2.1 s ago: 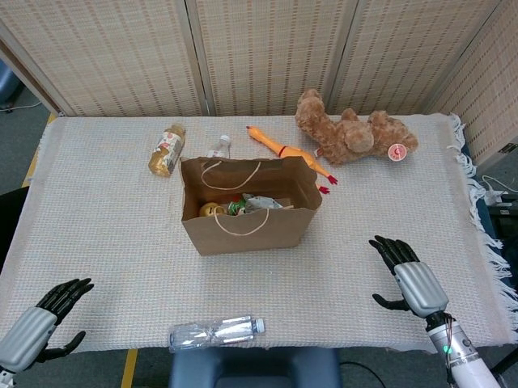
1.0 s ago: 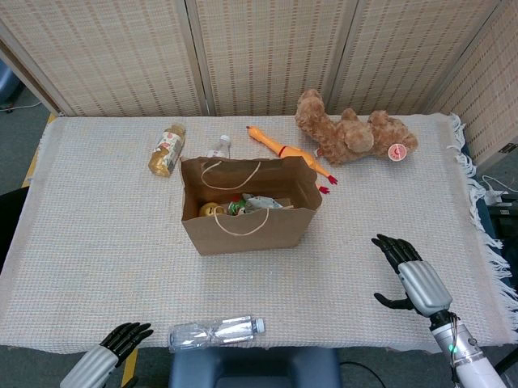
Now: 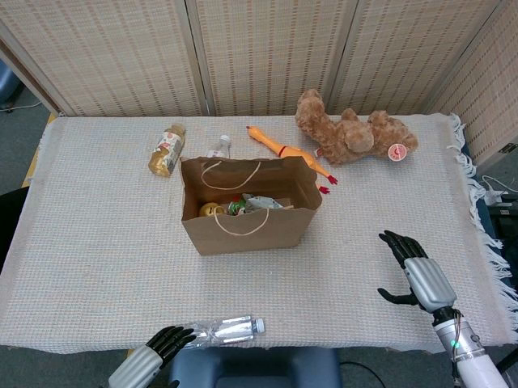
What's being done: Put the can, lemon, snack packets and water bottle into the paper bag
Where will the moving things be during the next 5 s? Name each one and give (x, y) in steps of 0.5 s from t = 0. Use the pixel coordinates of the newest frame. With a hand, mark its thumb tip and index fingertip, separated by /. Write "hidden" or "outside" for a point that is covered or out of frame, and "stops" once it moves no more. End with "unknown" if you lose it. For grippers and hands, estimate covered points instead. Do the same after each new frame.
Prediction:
clear plastic water bottle: (215, 332) (215, 332) (215, 332) (220, 328) (219, 325) (208, 309) (177, 277) (140, 259) (122, 232) (141, 196) (200, 171)
brown paper bag: (250, 206) (250, 206) (250, 206) (250, 206) (250, 206) (250, 206) (246, 203) (240, 202) stops
left robot hand: (177, 382)/(196, 337) (187, 373)/(204, 330) (192, 372)/(209, 328) (199, 364)/(214, 322) (200, 350)/(212, 316) (192, 331)/(200, 300) (161, 298)/(167, 269) (123, 280)/(127, 252) (109, 257)/(107, 229) (128, 224)/(124, 194) (182, 201)/(184, 166)
right robot hand: (378, 289)/(379, 234) (383, 282)/(388, 229) (383, 281)/(389, 228) (384, 280)/(391, 227) (384, 279)/(392, 226) (384, 279)/(392, 226) (384, 279)/(392, 226) (383, 281)/(391, 227) stops

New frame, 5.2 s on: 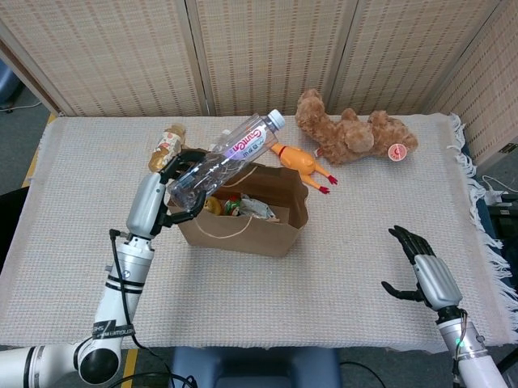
clear plastic water bottle: (224, 161) (283, 178) (308, 181) (309, 177) (288, 164) (263, 151) (240, 157) (234, 181) (244, 206) stops
left robot hand: (203, 192)/(207, 154) (258, 205)/(266, 169) (282, 205)/(292, 171) (283, 200)/(292, 167) (263, 187)/(271, 154) (240, 174)/(246, 141) (219, 179)/(225, 147) (199, 177)/(194, 127) (170, 187)/(162, 136) (111, 246)/(105, 201) (74, 293)/(71, 250)

